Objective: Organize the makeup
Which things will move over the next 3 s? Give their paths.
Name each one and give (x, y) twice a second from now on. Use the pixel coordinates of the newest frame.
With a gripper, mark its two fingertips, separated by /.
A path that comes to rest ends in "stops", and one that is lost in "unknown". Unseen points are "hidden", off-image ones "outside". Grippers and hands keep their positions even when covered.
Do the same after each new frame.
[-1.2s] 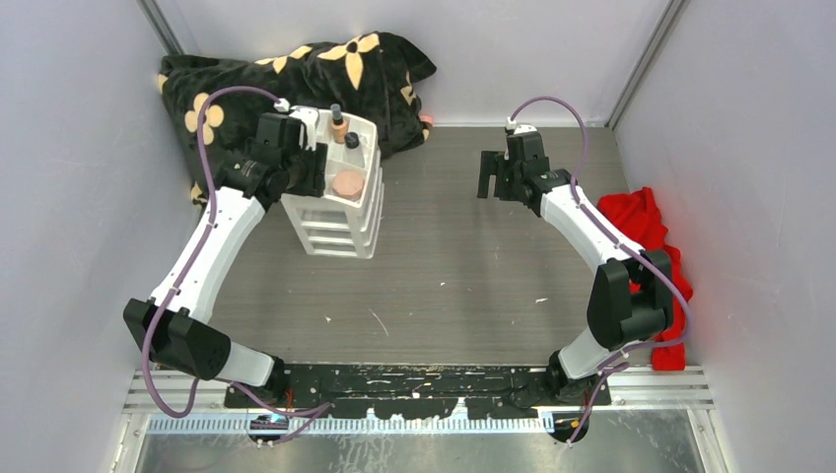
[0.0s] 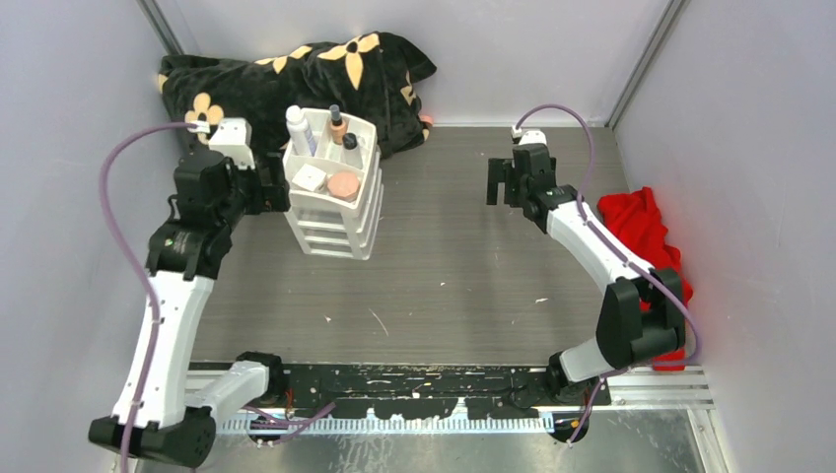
robot's left gripper: (241, 183)/(288, 183) (259, 231)/(295, 227) (273, 243)/(306, 239) (288, 231)/(320, 235) stops
robot's right gripper: (496, 192)/(534, 191) (509, 187)/(549, 187) (508, 194)/(547, 193) (506, 205)/(544, 204) (516, 216)/(554, 217) (517, 226)/(555, 225) (526, 231)/(562, 232)

